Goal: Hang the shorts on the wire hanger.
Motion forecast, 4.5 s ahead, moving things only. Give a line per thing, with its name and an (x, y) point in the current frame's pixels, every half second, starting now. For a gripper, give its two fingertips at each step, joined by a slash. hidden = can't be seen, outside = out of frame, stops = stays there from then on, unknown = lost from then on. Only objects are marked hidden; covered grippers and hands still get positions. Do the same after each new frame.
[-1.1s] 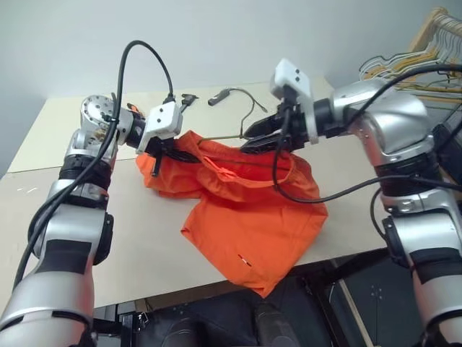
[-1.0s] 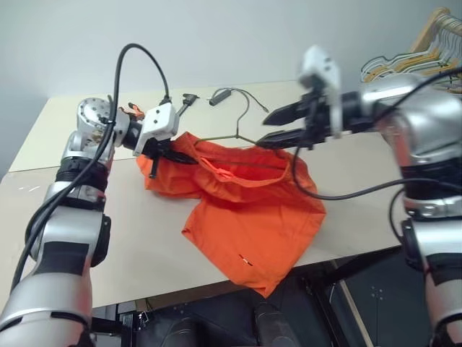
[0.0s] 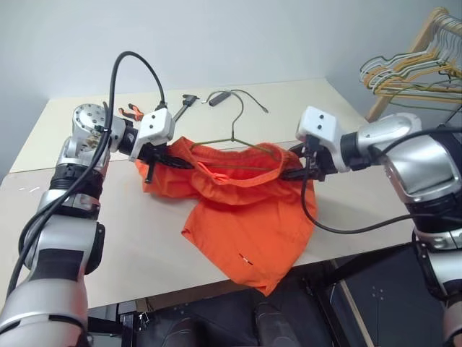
orange shorts: (240, 207) (241, 207) (248, 207) (286, 206) (344, 197) (405, 186) (425, 194) (436, 206) (438, 210) (438, 210)
olive green wire hanger: (233, 146) (237, 146) (256, 145) (328, 144) (388, 140) hidden hidden hidden hidden hidden
left gripper: (194, 168)/(191, 160) (197, 171)/(195, 157) (202, 156)/(197, 135) (218, 88)/(203, 65) (247, 88)/(229, 67) (247, 72)/(226, 53) (248, 73)/(227, 51) (248, 74)/(225, 51) (244, 79)/(223, 56) (242, 81)/(221, 57)
right gripper: (279, 176)/(282, 156) (284, 175)/(286, 166) (297, 183)/(298, 178) (343, 199)/(346, 195) (392, 200)/(395, 197) outside outside outside outside outside

